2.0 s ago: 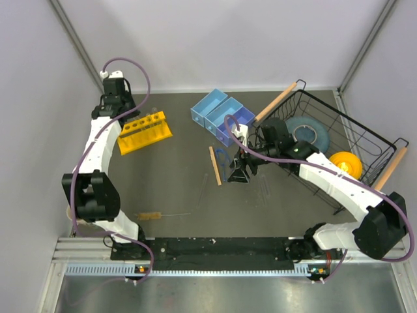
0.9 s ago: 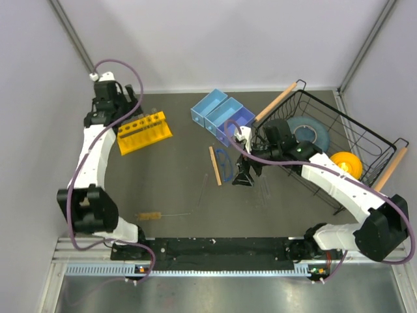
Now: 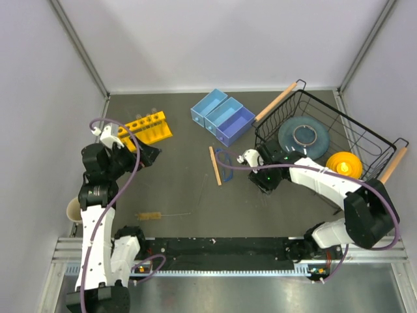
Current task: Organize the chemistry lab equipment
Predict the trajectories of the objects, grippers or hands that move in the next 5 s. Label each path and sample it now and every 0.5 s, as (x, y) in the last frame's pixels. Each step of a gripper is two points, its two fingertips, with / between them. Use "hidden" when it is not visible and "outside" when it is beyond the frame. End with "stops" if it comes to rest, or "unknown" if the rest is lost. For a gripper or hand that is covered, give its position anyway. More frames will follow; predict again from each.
clear glass test tube: (267, 186) (267, 186) hidden hidden hidden (243, 189) (240, 193) (240, 194) (217, 185) (161, 153) (132, 130)
clear glass test tube: (262, 190) (262, 190) (261, 191) (247, 194) (234, 197) (226, 199) stops
robot's left gripper: (144, 155)/(160, 149) (151, 161)/(165, 155) (154, 161)/(167, 156) (167, 168)/(175, 162) (198, 186)/(208, 180) (214, 190)/(224, 184) (226, 189)/(233, 184) (233, 188)/(235, 186) (220, 187)/(223, 186) (152, 150)/(155, 148) (123, 130)/(127, 128)
robot's right gripper: (264, 190)/(268, 184) (264, 191)/(268, 185) (263, 195)/(267, 191) (263, 194)/(265, 192) (257, 189)/(258, 188) (247, 194)/(248, 192) (243, 199)/(243, 196) (243, 198)/(243, 195) (241, 199)/(245, 182) (247, 193)/(252, 175) (247, 195)/(251, 176)

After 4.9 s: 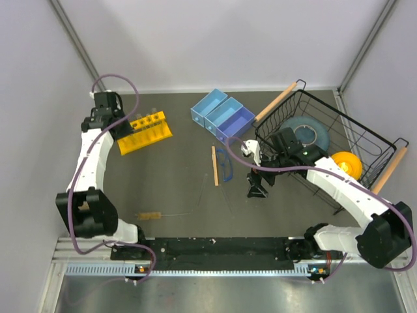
clear glass test tube: (132, 132) (132, 124) (132, 121) (135, 125) stops
robot's left gripper: (126, 134)/(130, 132) (126, 126)/(130, 124) (129, 127)/(133, 125) (132, 132)/(135, 130) (130, 131)/(134, 129) (129, 130)/(132, 129) (126, 137)/(138, 131) (109, 140)/(131, 130) (142, 170)/(159, 161) (148, 175)/(163, 166) (160, 182)/(171, 172)
robot's right gripper: (247, 195)/(251, 176) (247, 195)/(251, 176) (247, 195)/(250, 177) (247, 195)/(250, 177) (247, 195)/(250, 177) (247, 195)/(250, 177) (247, 196)/(251, 177) (242, 205)/(244, 185) (229, 206)/(236, 193) (227, 205)/(233, 197) (231, 200)/(232, 199)

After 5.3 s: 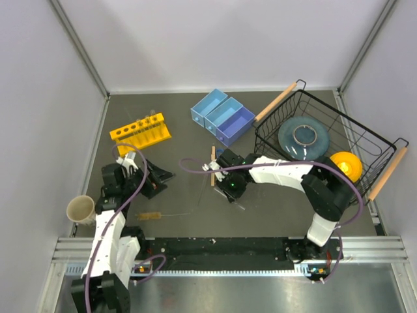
clear glass test tube: (229, 199) (226, 200) (223, 202) (222, 203) (223, 203) (223, 204) (223, 204) (222, 204) (210, 195) (160, 169) (128, 142)
robot's left gripper: (167, 185)/(175, 174) (191, 196)/(199, 186) (206, 195)/(211, 187) (211, 192)/(213, 188) (211, 191)/(213, 188) (208, 197)/(212, 193) (209, 196)/(212, 191) (211, 194)/(212, 193) (202, 187)/(204, 186) (149, 155)/(152, 154) (115, 139)/(117, 137)
robot's right gripper: (231, 200)/(232, 199) (224, 201)/(225, 200) (224, 204)/(224, 203) (224, 204)/(225, 202) (224, 204)/(225, 203) (225, 204)/(225, 202) (225, 205)/(225, 203) (225, 205)/(225, 204) (225, 203)/(228, 187) (246, 189)/(249, 172) (245, 195)/(247, 179)

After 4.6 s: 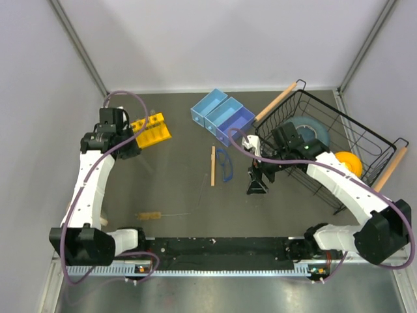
clear glass test tube: (145, 164) (122, 134) (116, 123) (118, 122) (117, 122) (117, 123) (119, 125) (123, 129) (127, 132) hidden (128, 133)
robot's left gripper: (136, 154)/(138, 153) (110, 128)/(113, 126) (111, 118)/(114, 116) (114, 120)/(117, 119) (112, 117)/(115, 116) (113, 122)/(115, 121) (113, 123)/(116, 121) (118, 127)/(121, 126) (109, 133)/(126, 125) (132, 140)/(152, 133) (183, 184)/(198, 185)
robot's right gripper: (246, 192)/(249, 175) (246, 196)/(247, 180) (246, 196)/(247, 181) (246, 196)/(247, 181) (246, 196)/(247, 181) (245, 196)/(247, 181) (245, 197)/(247, 181) (245, 197)/(247, 181) (246, 195)/(248, 180) (254, 189)/(257, 171) (251, 182)/(256, 164)

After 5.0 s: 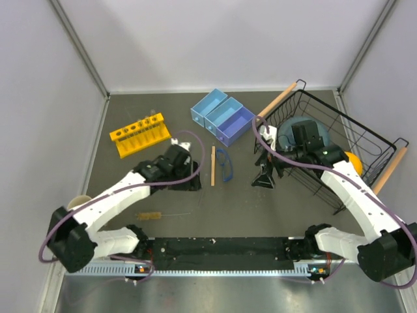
clear glass test tube: (203, 189) (203, 189) (204, 186) (214, 174) (229, 158) (232, 156) (232, 164) (229, 173) (229, 177) stops
robot's left gripper: (185, 187)/(200, 187) (198, 194)/(205, 195) (201, 195)/(204, 195) (214, 171)/(216, 171) (235, 164)/(237, 164) (236, 162)/(238, 162) (222, 161)/(237, 160) (206, 159)/(219, 156) (216, 169)/(224, 167) (222, 170)/(227, 168) (224, 171)/(226, 170)
robot's right gripper: (251, 183)/(256, 164) (250, 187)/(254, 170) (250, 193)/(252, 177) (240, 192)/(241, 181) (231, 178)/(232, 174) (230, 175)/(230, 175) (231, 179)/(231, 179) (231, 192)/(231, 191) (232, 195)/(232, 193) stops

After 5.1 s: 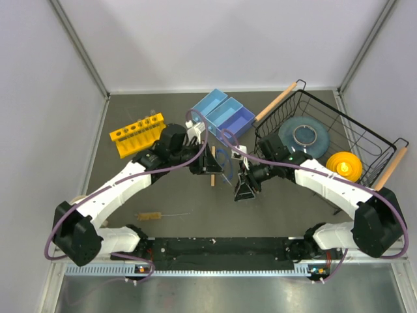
clear glass test tube: (229, 181) (183, 166) (123, 156) (112, 137) (115, 131) (117, 130) (119, 133) (122, 138) stops
robot's left gripper: (221, 171)/(223, 171) (174, 160)/(176, 159) (121, 153)/(124, 151) (104, 131)/(107, 129) (106, 128)/(109, 126) (108, 128)/(111, 127) (111, 131)/(114, 129) (112, 137)/(117, 134) (100, 137)/(117, 126) (120, 147)/(139, 137) (182, 179)/(201, 176)
robot's right gripper: (233, 199)/(234, 193) (237, 198)/(239, 182) (242, 194)/(243, 176) (244, 194)/(245, 174) (245, 194)/(246, 174) (245, 195)/(246, 175) (245, 195)/(246, 175) (245, 195)/(246, 176) (245, 195)/(246, 176) (245, 185)/(248, 165) (235, 175)/(242, 162)

